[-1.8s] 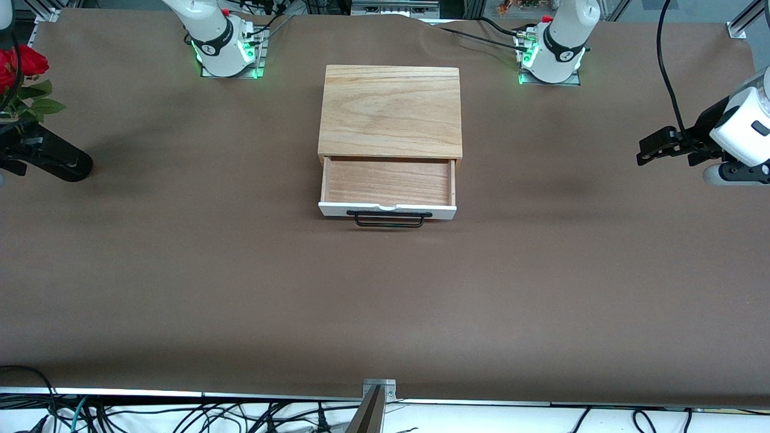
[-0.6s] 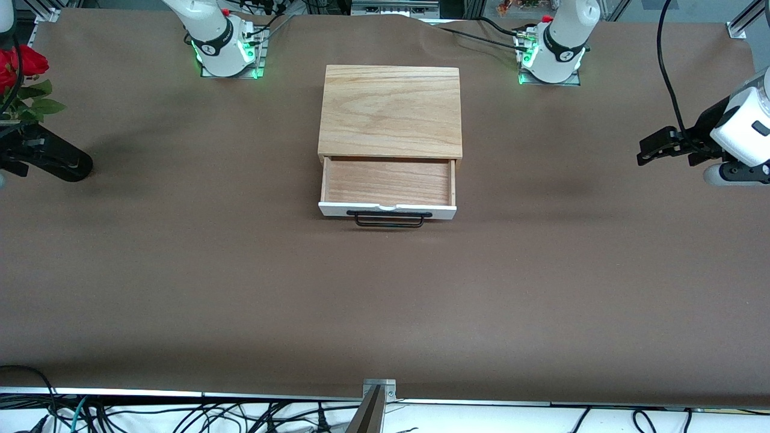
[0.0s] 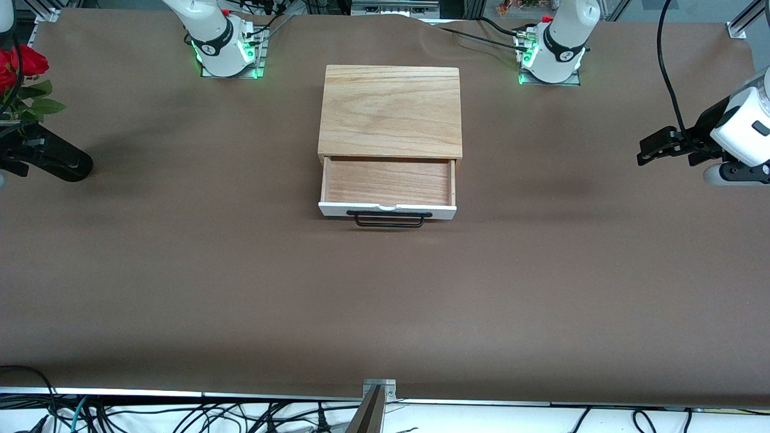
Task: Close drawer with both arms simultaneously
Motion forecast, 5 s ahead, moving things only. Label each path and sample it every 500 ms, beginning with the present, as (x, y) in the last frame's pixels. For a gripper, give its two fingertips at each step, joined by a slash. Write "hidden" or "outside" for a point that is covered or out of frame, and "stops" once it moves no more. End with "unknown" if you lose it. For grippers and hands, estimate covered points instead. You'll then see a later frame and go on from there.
robot's left gripper: (640, 160)/(687, 160) (640, 160)/(687, 160) (640, 160)/(687, 160) (639, 160)/(687, 160) (583, 156)/(628, 163) (522, 175)/(561, 186) (479, 226)/(510, 231) (433, 232)/(463, 237) (421, 216)/(450, 221) (423, 210)/(453, 215) (423, 204)/(453, 208)
robot's right gripper: (30, 173)/(81, 172) (30, 173)/(82, 172) (30, 173)/(82, 172) (31, 173)/(82, 172) (58, 187)/(104, 184) (125, 219)/(163, 214) (229, 252)/(263, 240) (282, 253)/(315, 242) (324, 241)/(356, 234) (333, 227)/(365, 219) (333, 214)/(364, 206)

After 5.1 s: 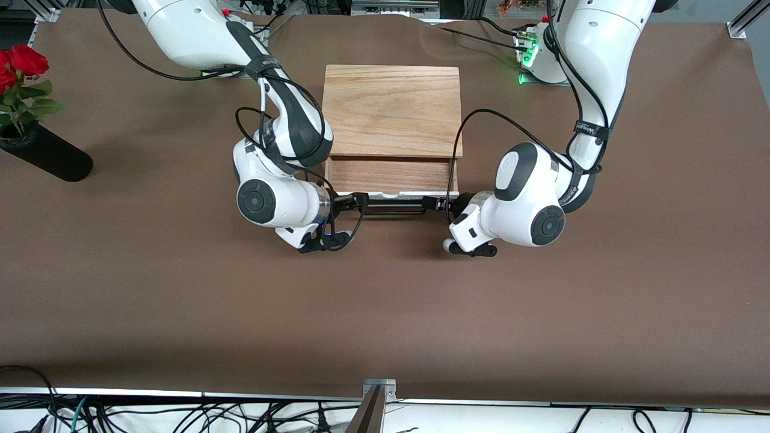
wooden drawer with white front: (389, 164) (389, 147) (390, 134) stops
robot's left gripper: (423, 201)/(453, 205) (424, 184)/(454, 189) (428, 169)/(457, 173) (429, 164)/(459, 168) (442, 172)/(472, 174) (508, 173)/(544, 183) (580, 134)/(627, 144) (633, 135)/(683, 140) (663, 140)/(714, 139) (674, 141)/(724, 138) (668, 143)/(717, 140)
robot's right gripper: (333, 211)/(364, 203) (331, 195)/(363, 187) (329, 178)/(360, 169) (332, 171)/(362, 162) (332, 171)/(362, 162) (309, 200)/(340, 192) (257, 227)/(292, 220) (172, 239)/(212, 238) (71, 209)/(119, 213) (28, 176)/(78, 184) (37, 172)/(88, 176)

